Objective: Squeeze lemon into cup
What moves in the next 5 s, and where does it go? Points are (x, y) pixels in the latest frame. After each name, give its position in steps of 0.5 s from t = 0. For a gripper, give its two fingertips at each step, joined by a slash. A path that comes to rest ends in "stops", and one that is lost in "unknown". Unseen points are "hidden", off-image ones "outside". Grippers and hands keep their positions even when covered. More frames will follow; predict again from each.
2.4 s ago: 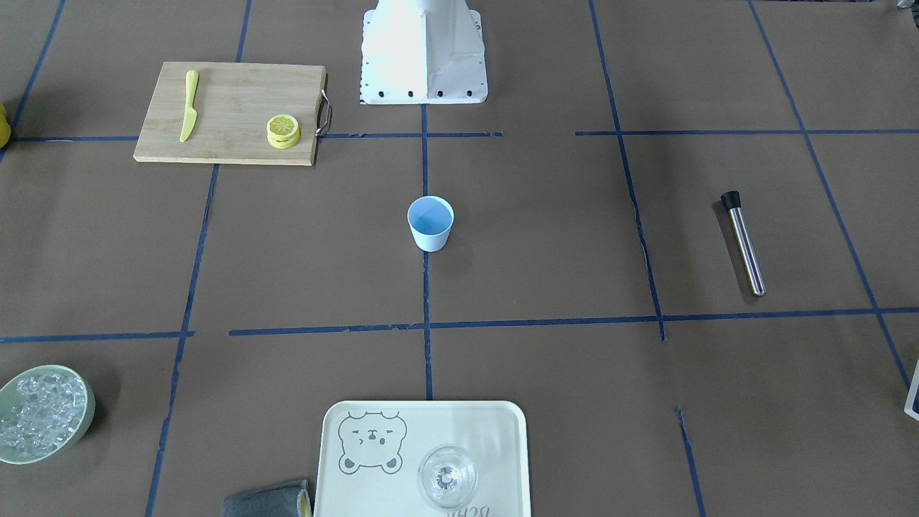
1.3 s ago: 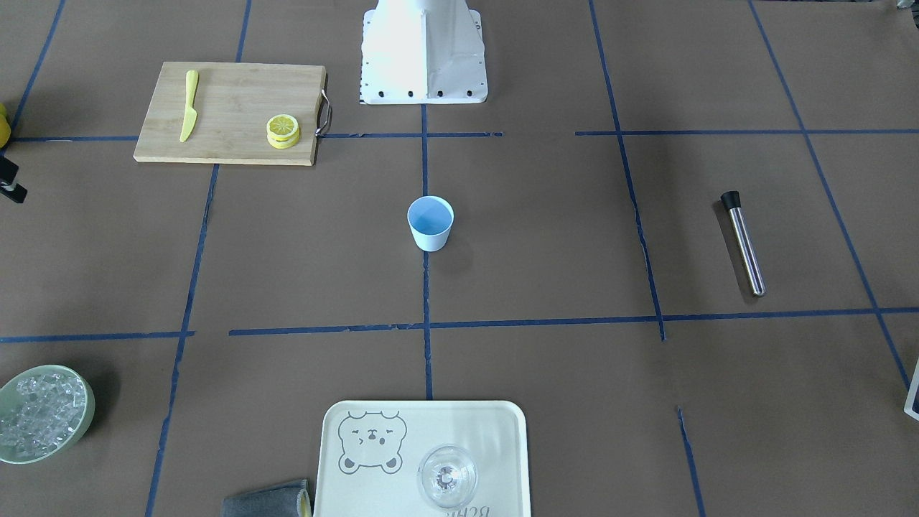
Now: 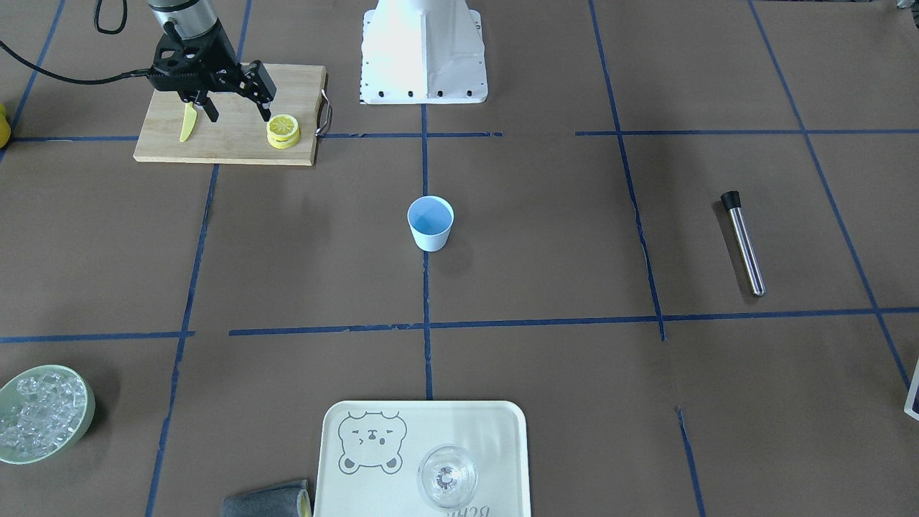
robot's right gripper: (265, 120)/(216, 121) (299, 128)/(253, 131) (311, 129)/(265, 132) (299, 132)/(253, 134) (301, 131)/(255, 133) (303, 130)/(258, 132) stops

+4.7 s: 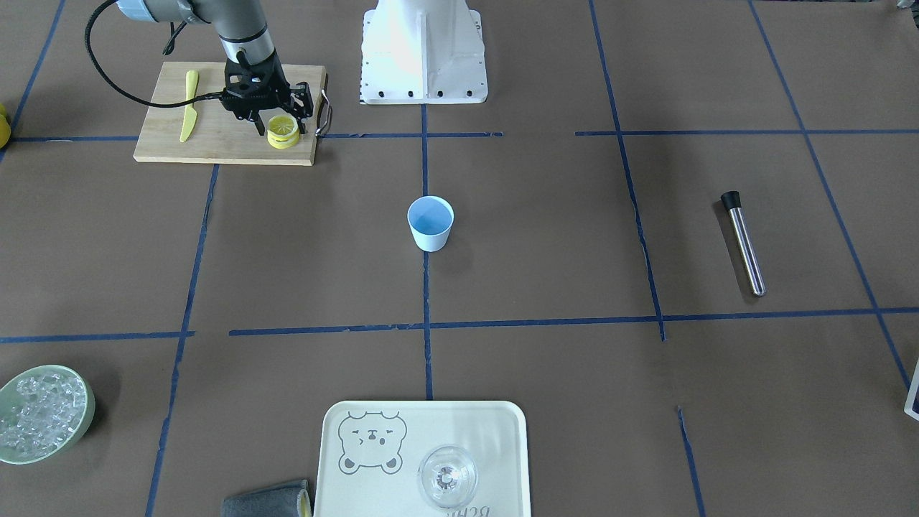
stack of lemon slices: (283, 129) (283, 128) (281, 126) (276, 119) (270, 113) (270, 107) (297, 104) (334, 129) (373, 164) (412, 199) (429, 210)
robot's right gripper: (301, 132)/(263, 134) (300, 133)/(266, 134) (298, 133)/(270, 135) (296, 133)/(272, 135) (292, 132)/(268, 133) (280, 115)/(253, 116) (305, 109)/(277, 108) (363, 147)/(334, 146) (409, 187)/(380, 183) (442, 216)/(411, 211) (448, 215)/(417, 211)

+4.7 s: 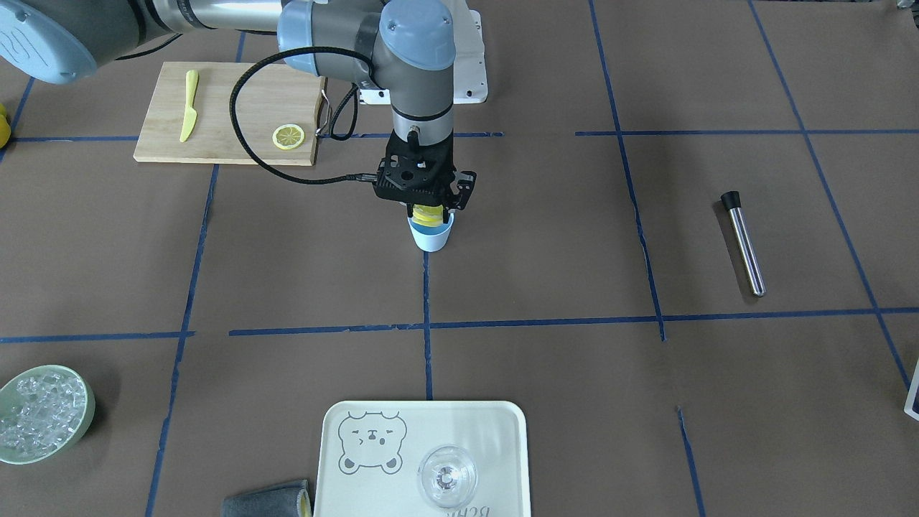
robot's left gripper: outside outside outside outside outside outside outside/(881, 188) (850, 208)/(793, 203) (797, 231)/(747, 225) (792, 246)/(744, 238) (777, 249)/(730, 245)
robot's right gripper: (445, 219)/(414, 214) (448, 213)/(418, 208) (447, 213)/(416, 208) (454, 212)/(409, 205) (446, 211)/(392, 203) (328, 205)/(266, 203) (178, 208)/(108, 214) (15, 197)/outside outside stops

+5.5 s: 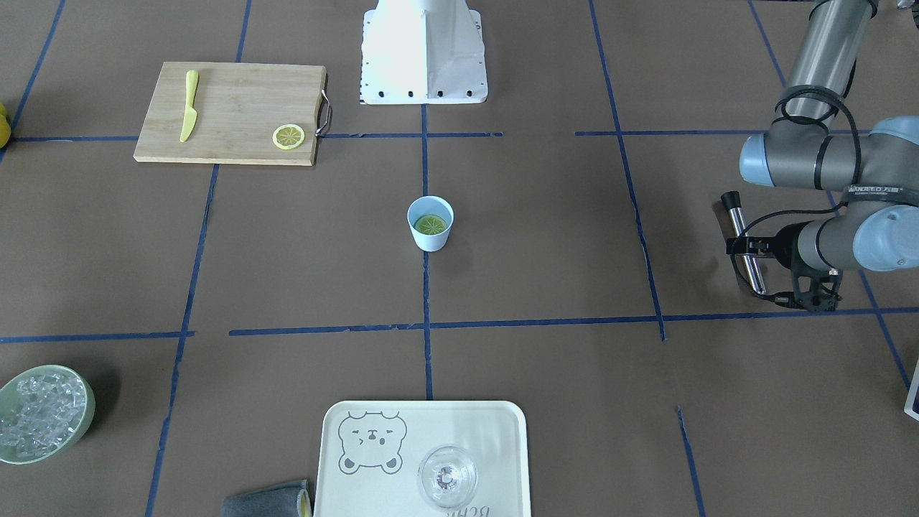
steel muddler with black tip: (744, 243) (746, 243) (748, 243) (754, 234) (759, 226) (712, 201) (600, 155) (525, 169) (462, 204) (438, 205) (430, 197)
robot's left gripper: (775, 253)/(729, 249) (769, 253)/(733, 251) (754, 253)/(740, 252) (769, 254)/(753, 253) (793, 243)/(771, 240) (713, 209)/(690, 205) (602, 164)/(580, 159) (496, 152)/(477, 145) (458, 211)/(439, 205) (448, 216)/(430, 210) (437, 203)/(420, 197)

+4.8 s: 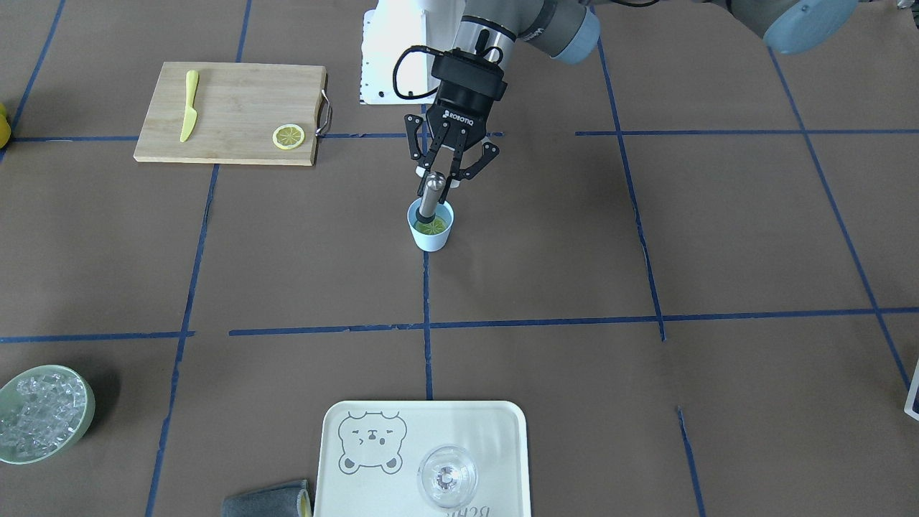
steel muddler with black tip: (431, 198) (430, 195) (431, 201) (433, 214) (434, 206) (443, 195) (496, 185) (548, 175) (600, 165) (652, 155) (686, 156)
robot's left gripper: (439, 206)/(421, 200) (436, 201)/(419, 195) (437, 206)/(420, 200) (440, 222)/(423, 217) (438, 223)/(422, 217) (444, 201)/(427, 194) (462, 183)/(444, 176) (537, 192)/(518, 187) (596, 161)/(579, 161) (646, 149)/(629, 153) (713, 167)/(696, 166)

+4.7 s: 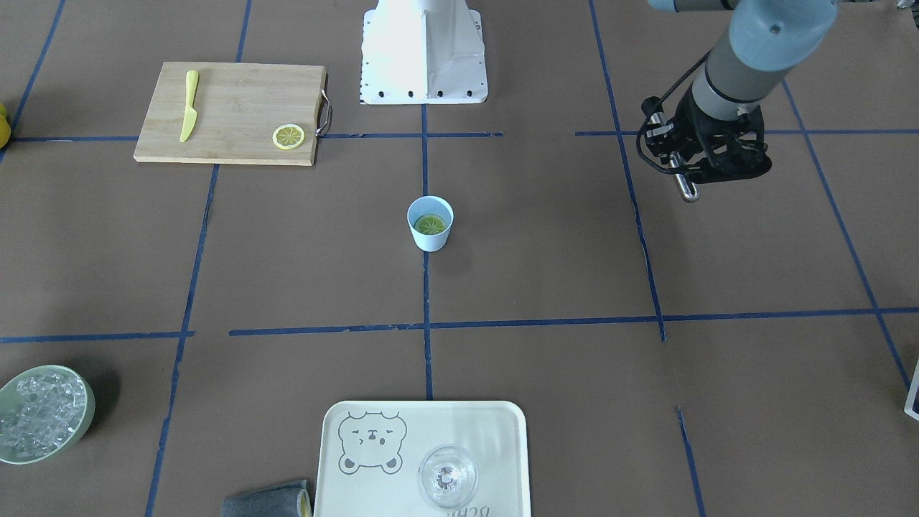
steel muddler with black tip: (672, 151) (694, 159) (707, 174) (712, 193) (715, 211) (712, 215) stops
robot's left gripper: (679, 157)/(662, 159) (713, 170)/(697, 169) (715, 186)/(700, 186) (721, 204)/(707, 204) (723, 222)/(710, 222) (733, 225)/(703, 226) (776, 233)/(727, 233) (860, 245)/(802, 240) outside/(896, 225) outside outside

